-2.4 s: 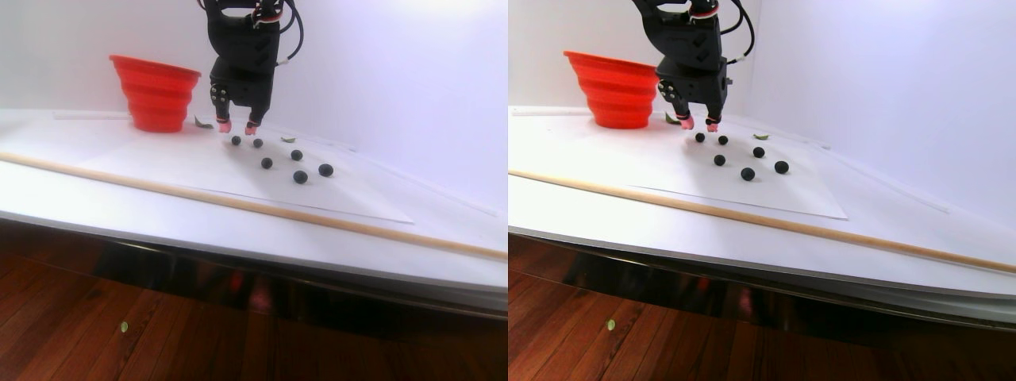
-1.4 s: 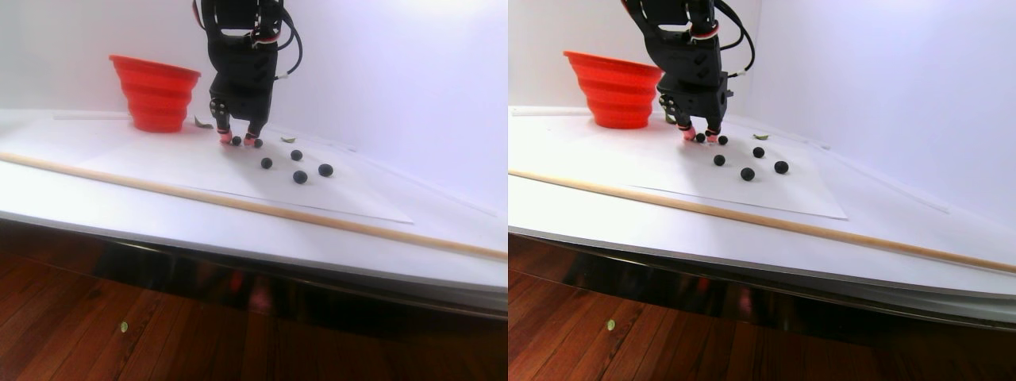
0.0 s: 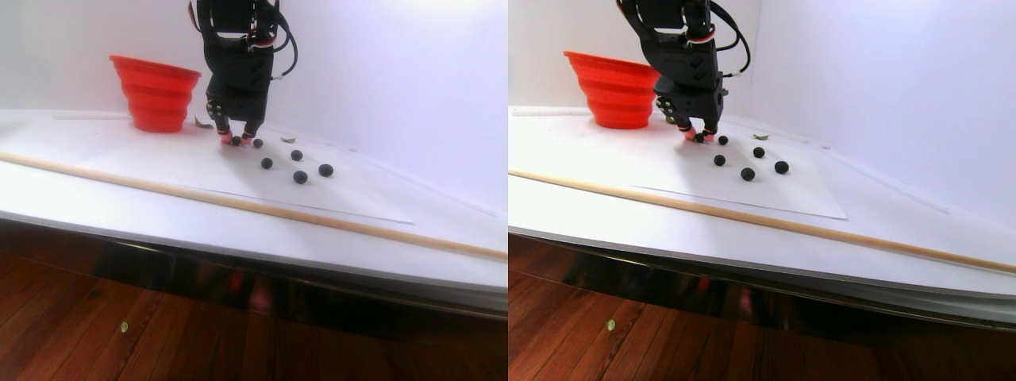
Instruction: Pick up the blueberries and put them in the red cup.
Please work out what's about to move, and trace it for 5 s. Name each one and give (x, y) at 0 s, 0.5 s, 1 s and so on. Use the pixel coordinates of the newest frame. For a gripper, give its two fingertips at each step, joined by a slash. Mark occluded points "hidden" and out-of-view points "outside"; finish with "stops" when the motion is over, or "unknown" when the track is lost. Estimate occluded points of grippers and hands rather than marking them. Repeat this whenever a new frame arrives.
blueberry: (235, 141) (234, 135) (231, 126) (225, 109) (216, 90) (209, 82) (201, 73) (191, 57) (181, 53) (171, 53) (163, 54)
black gripper with pink tips: (227, 143)/(244, 144) (225, 136)/(243, 138) (222, 126)/(241, 128) (215, 109)/(235, 111) (206, 90)/(227, 93) (199, 82)/(220, 85) (191, 73)/(212, 76) (181, 57)/(202, 60) (170, 53)/(192, 56) (160, 53)/(182, 57) (151, 53)/(174, 57)

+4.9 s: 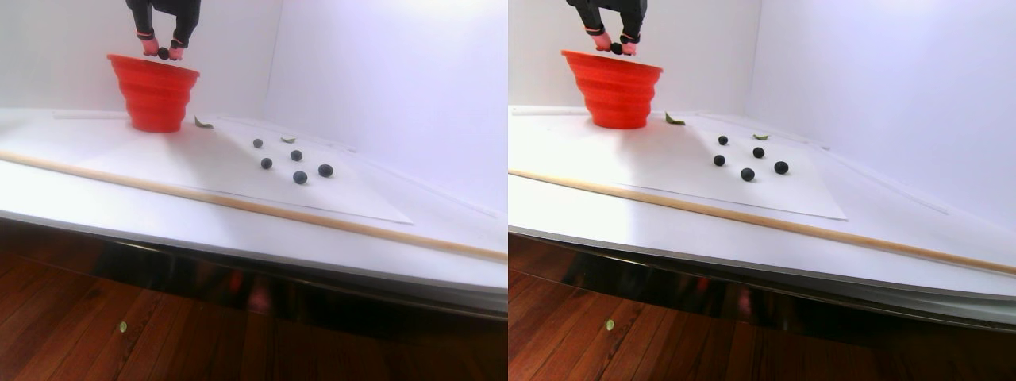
black gripper with pink tips: (152, 54)/(175, 57) (143, 51)/(169, 57) (144, 51)/(172, 57) (148, 41)/(177, 47) (158, 35)/(186, 40) (175, 36)/(203, 40) (194, 36)/(221, 40) (213, 43)/(240, 45) (233, 49)/(260, 50) (244, 72)/(270, 72) (250, 97)/(276, 97)

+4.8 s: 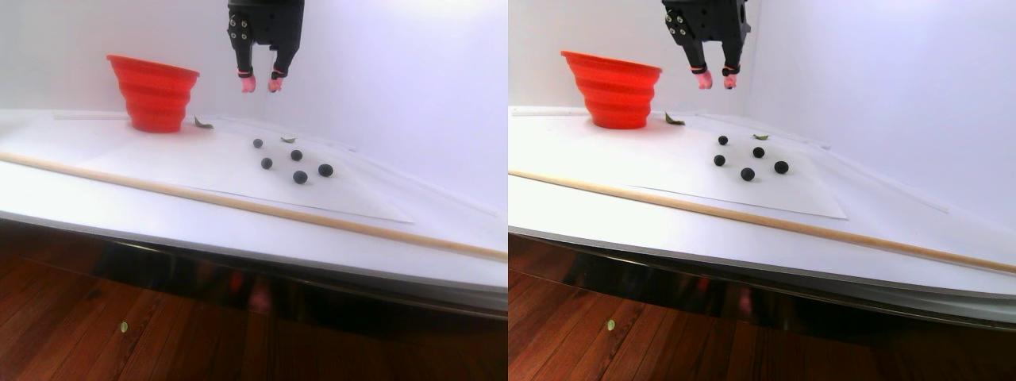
black gripper with pink tips: (249, 90)/(275, 90) (251, 106)/(278, 106) (251, 113)/(278, 113) (252, 122)/(278, 122) (251, 129)/(277, 130) (250, 135)/(275, 137) (246, 140)/(271, 141) stops

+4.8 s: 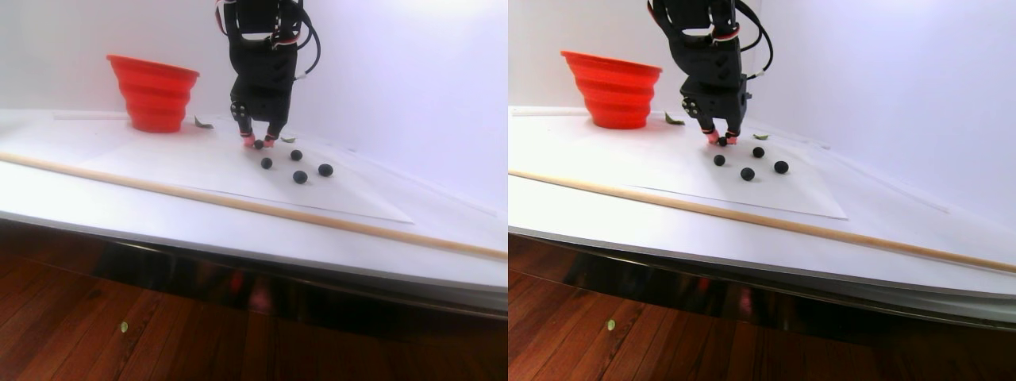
blueberry: (257, 144) (250, 132) (241, 116) (231, 100) (217, 77) (205, 58) (190, 52) (178, 51) hidden hidden hidden
black gripper with pink tips: (249, 146)/(268, 146) (241, 132)/(262, 133) (231, 116)/(252, 118) (221, 98)/(241, 102) (208, 75)/(229, 79) (196, 57)/(217, 61) (180, 52)/(202, 56) (166, 49)/(189, 54) (164, 48)/(188, 53) (168, 48)/(195, 55) (184, 52)/(211, 57)

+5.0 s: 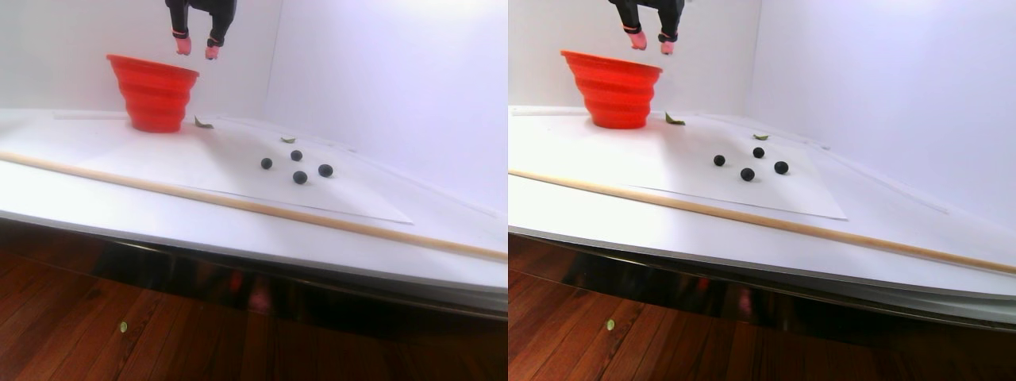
black gripper with pink tips: (184, 52)/(211, 57) (202, 63)/(230, 66) (220, 74)/(249, 74) (235, 84)/(265, 83) (249, 94)/(279, 92) (256, 104)/(287, 103) (259, 120)/(290, 119) (259, 137)/(291, 137) (259, 154)/(292, 154) (258, 156)/(290, 157) (255, 158)/(285, 160)

